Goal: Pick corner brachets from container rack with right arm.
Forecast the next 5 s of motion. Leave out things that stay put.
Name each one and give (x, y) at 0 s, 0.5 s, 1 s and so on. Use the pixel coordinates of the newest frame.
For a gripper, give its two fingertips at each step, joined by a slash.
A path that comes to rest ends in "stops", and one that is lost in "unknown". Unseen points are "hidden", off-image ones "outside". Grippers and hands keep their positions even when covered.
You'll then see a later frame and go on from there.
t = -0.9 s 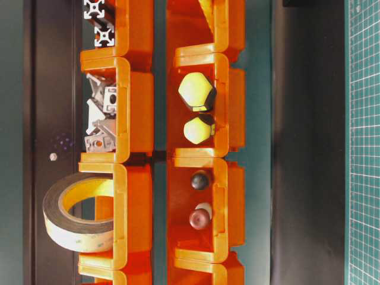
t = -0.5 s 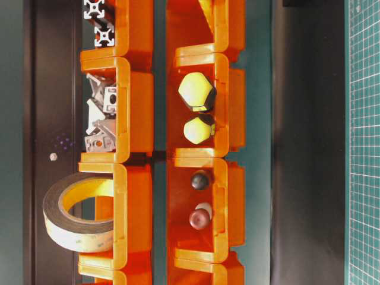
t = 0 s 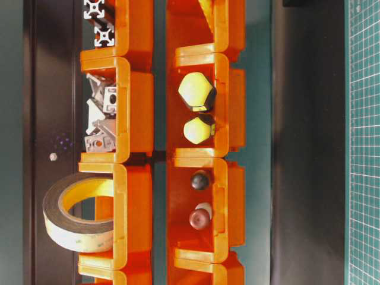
silver corner bracket: (95, 116) (95, 116) (95, 116) (95, 116) (96, 117) (95, 118) (93, 120) (85, 119) (32, 101) hidden (3, 23)
black robot gripper: outside (20, 75)/(18, 78) (43, 91)/(41, 94) (78, 107)/(76, 111) (106, 110)/(104, 115) (111, 114)/(106, 119) (109, 116)/(100, 122) (103, 114)/(93, 121) (40, 95)/(35, 104) outside (11, 7)/(1, 19)

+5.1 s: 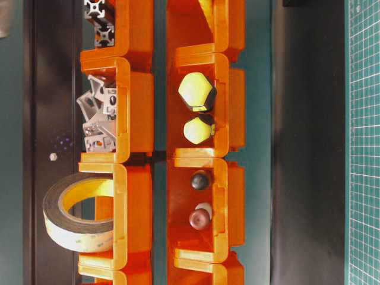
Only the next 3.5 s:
silver corner bracket: (3, 23) (244, 62) (365, 140) hidden hidden hidden hidden hidden
black robot gripper: (11, 7)/(1, 19) (274, 50)/(244, 66) (379, 128)/(360, 139) (379, 133)/(351, 147) (379, 135)/(350, 149) (289, 99)/(246, 121) (130, 10)/(118, 17) outside

